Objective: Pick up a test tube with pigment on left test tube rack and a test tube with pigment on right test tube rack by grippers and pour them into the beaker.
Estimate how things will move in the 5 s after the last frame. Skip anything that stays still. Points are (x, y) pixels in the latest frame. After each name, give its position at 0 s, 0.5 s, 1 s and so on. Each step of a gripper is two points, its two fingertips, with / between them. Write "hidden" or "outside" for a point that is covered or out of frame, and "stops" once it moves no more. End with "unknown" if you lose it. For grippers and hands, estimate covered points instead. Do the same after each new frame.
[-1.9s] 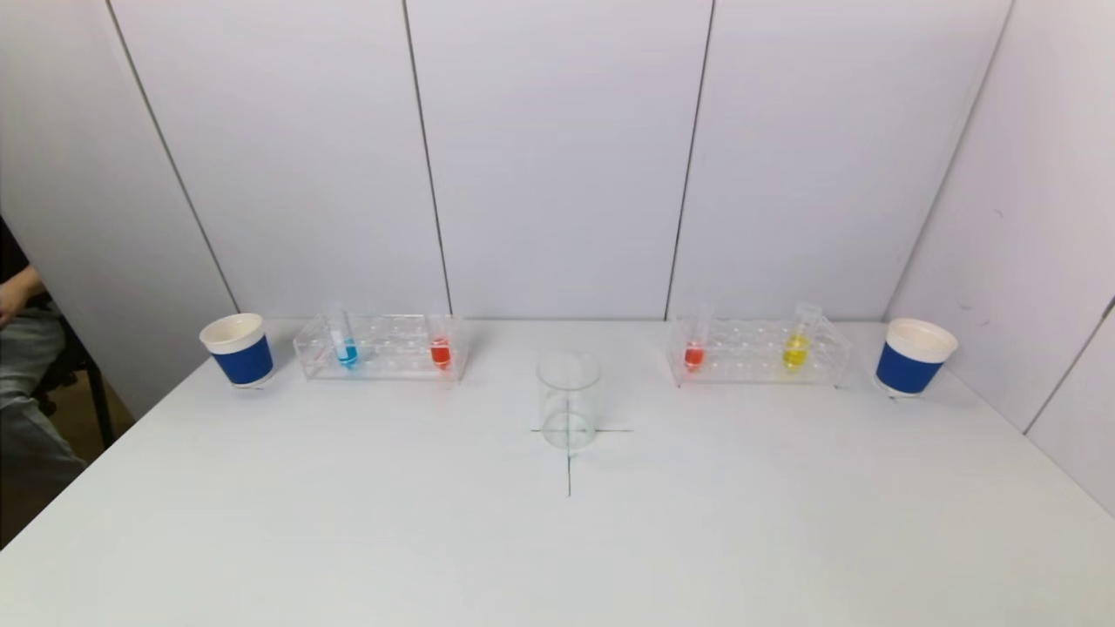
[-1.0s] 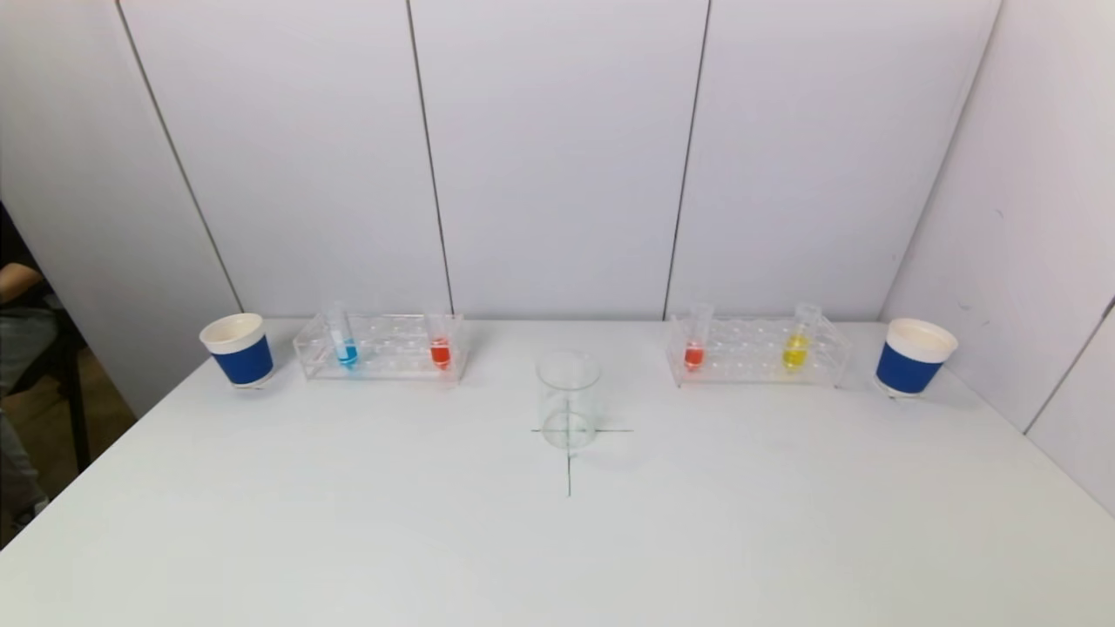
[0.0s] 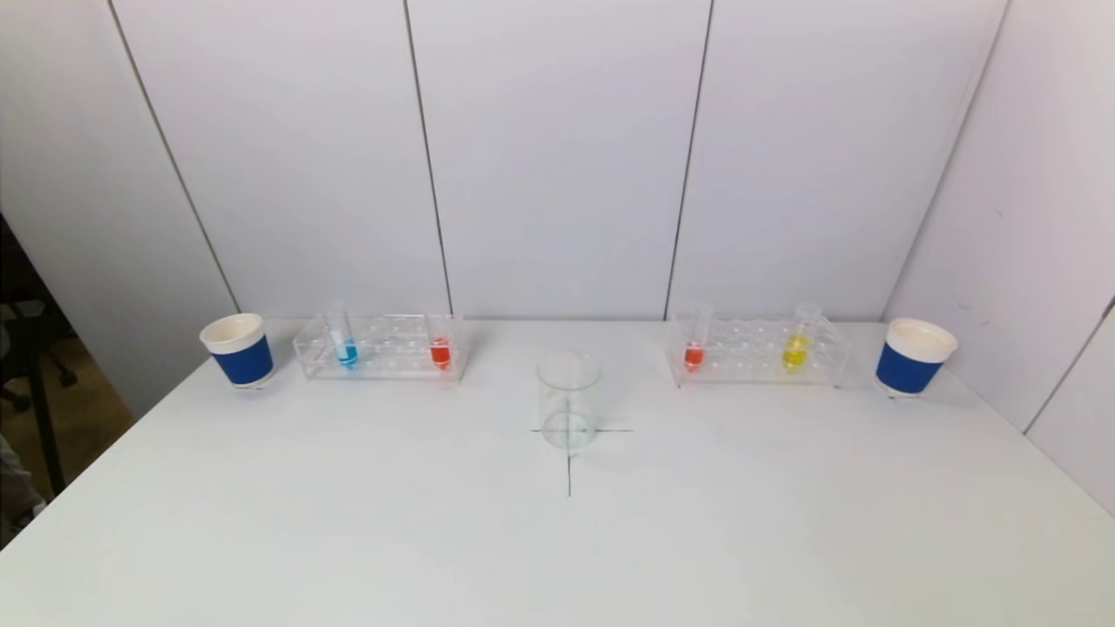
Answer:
robot's right gripper: outside outside outside (987, 200)/(1102, 201) (898, 238)/(996, 238) (841, 266)/(925, 266) (808, 289)/(887, 291) (796, 299)/(872, 301) (794, 305)/(867, 309) (790, 305)/(861, 310) (784, 305)/(853, 310)

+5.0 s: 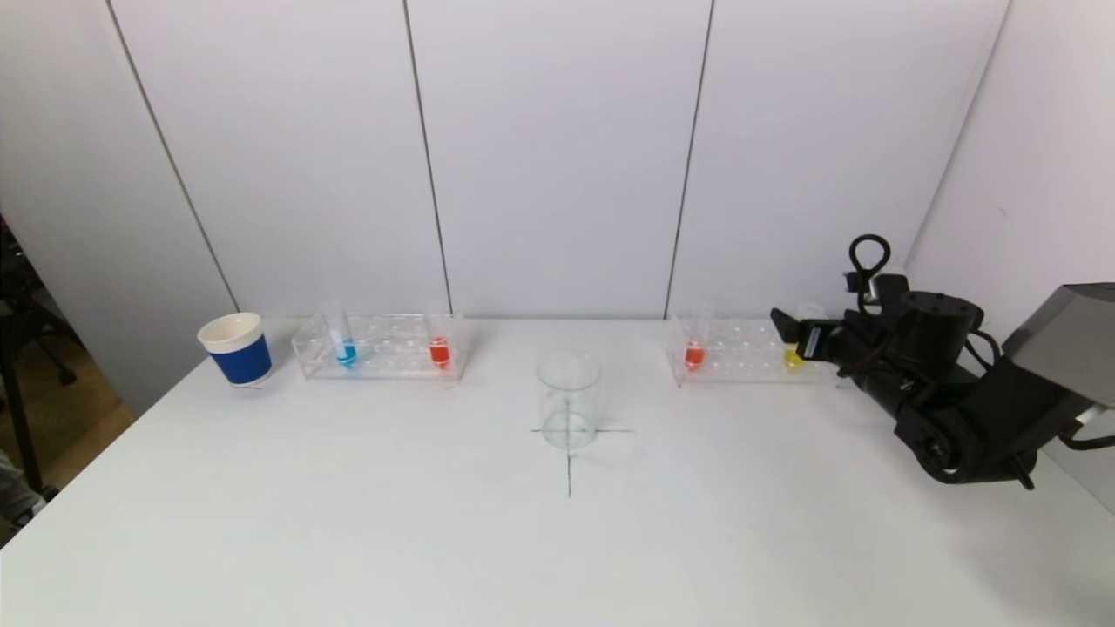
test tube with yellow pigment: (801, 338) (801, 338) (801, 338) (801, 338) (801, 338) (801, 338) (801, 338) (802, 338) (803, 338) (807, 322) (821, 291)
robot's right gripper: (784, 305)/(853, 310) (784, 308)/(852, 314) (784, 308)/(852, 314) (779, 310)/(847, 315) (777, 311)/(845, 316) (778, 310)/(844, 314) (799, 311)/(821, 312) (802, 311)/(818, 313) (802, 310)/(818, 311) (808, 295)/(825, 296) (820, 264)/(838, 265)

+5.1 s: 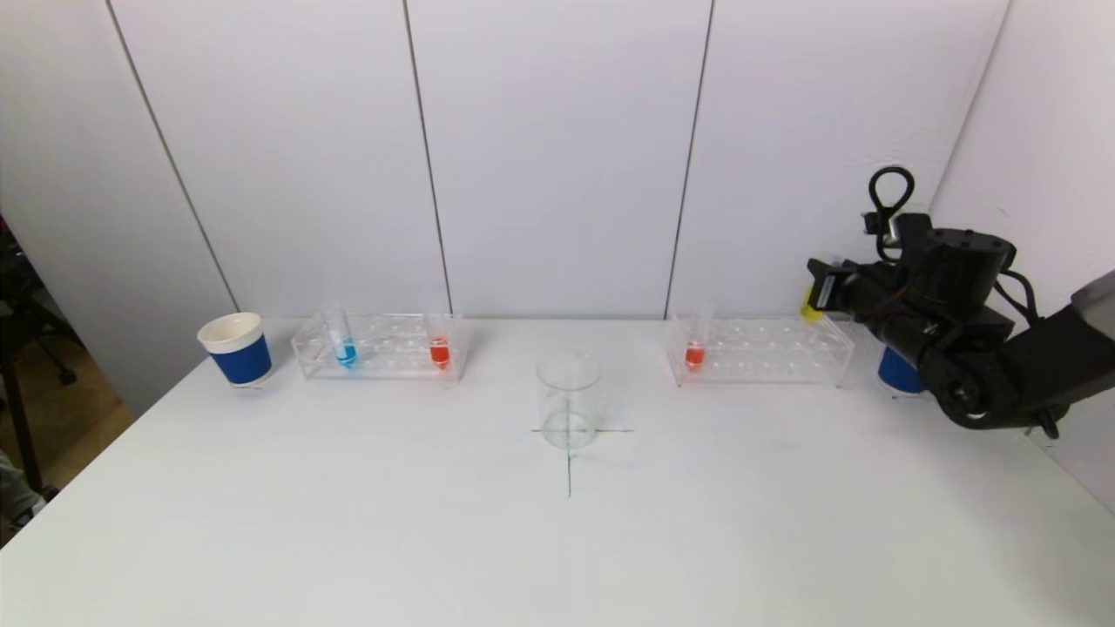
test tube with yellow pigment: (822, 287) (839, 225) (828, 152) (783, 119) (714, 124) (665, 153) (620, 189) (595, 224) (590, 247) (591, 262) (594, 270)
robot's right gripper: (823, 257)/(840, 258) (841, 190)/(860, 190) (824, 116)/(845, 112) (777, 83)/(799, 75) (709, 88)/(728, 78) (651, 122)/(666, 108) (612, 164)/(624, 148) (575, 210)/(585, 194) (570, 237)/(579, 219) (578, 251)/(585, 233) (579, 268)/(585, 249)

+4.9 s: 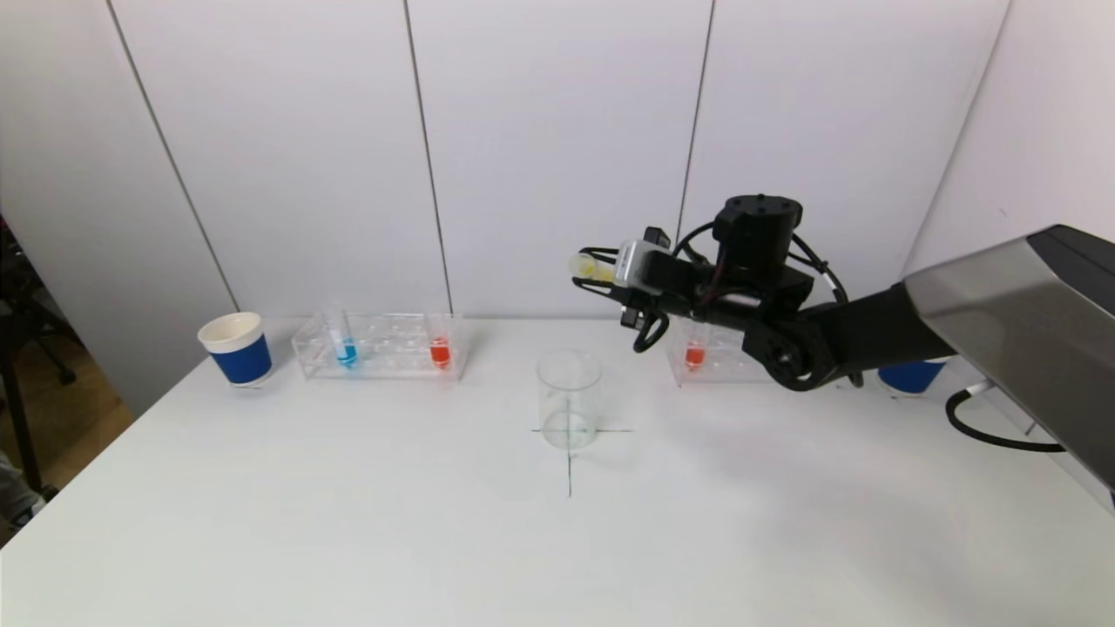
test tube with yellow pigment: (594, 270) (594, 272) (594, 273) (597, 280) (599, 286) (601, 293) (603, 299) stops
robot's right gripper: (579, 265)/(585, 246) (579, 268)/(585, 250) (579, 269)/(584, 250) (584, 280)/(588, 262) (586, 286)/(590, 267) (586, 300)/(589, 282) (588, 304)/(589, 286) (585, 304)/(586, 287) stops

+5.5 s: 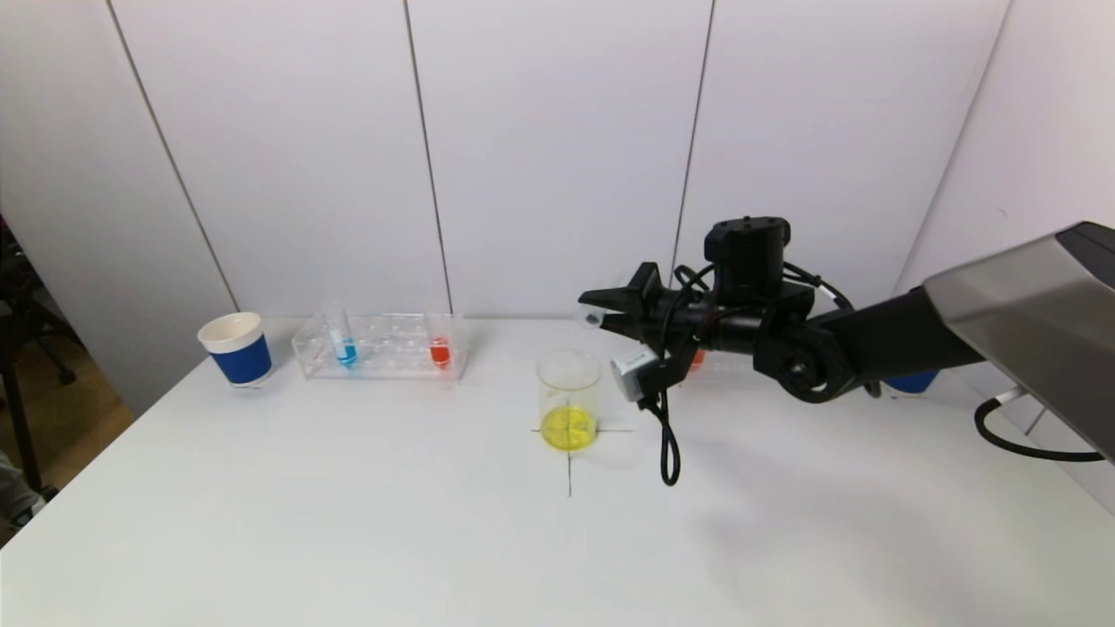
test tube with yellow pigment: (601, 300) (600, 293) (599, 287) (619, 255) (670, 203) (762, 145) (888, 134) (954, 167) (973, 214) (961, 253) (955, 291)
robot's right gripper: (590, 307)/(585, 292) (588, 305)/(582, 291) (587, 296)/(585, 278) (600, 250)/(607, 230) (638, 188)/(653, 175) (747, 108)/(766, 102) (894, 82)/(915, 82) (990, 108)/(1012, 110) (985, 169)/(1006, 171) (965, 213)/(986, 215) (962, 251)/(982, 253)

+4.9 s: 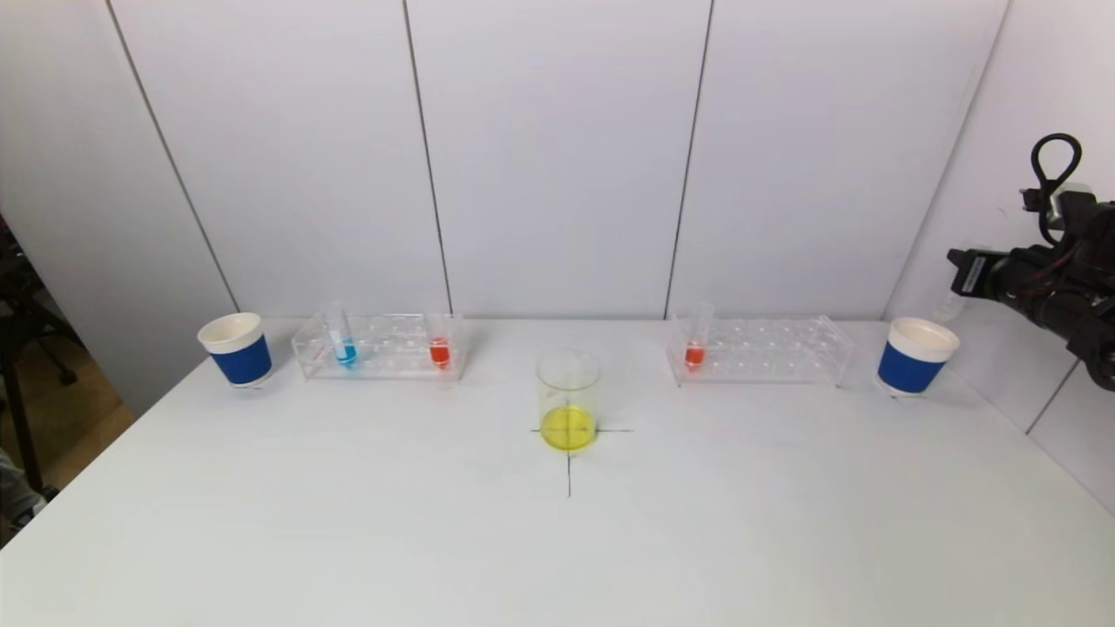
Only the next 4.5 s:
test tube with yellow pigment: (956, 287) (943, 317) (933, 334) (931, 338) (930, 338) (921, 344) stops
robot's right gripper: (963, 246)/(983, 248) (951, 276)/(971, 279) (941, 295)/(960, 297) (936, 298)/(955, 301) (936, 298)/(955, 301) (921, 290)/(974, 297) (908, 290)/(986, 300) (908, 275)/(987, 284) (877, 252)/(960, 256) (946, 266)/(1049, 268)

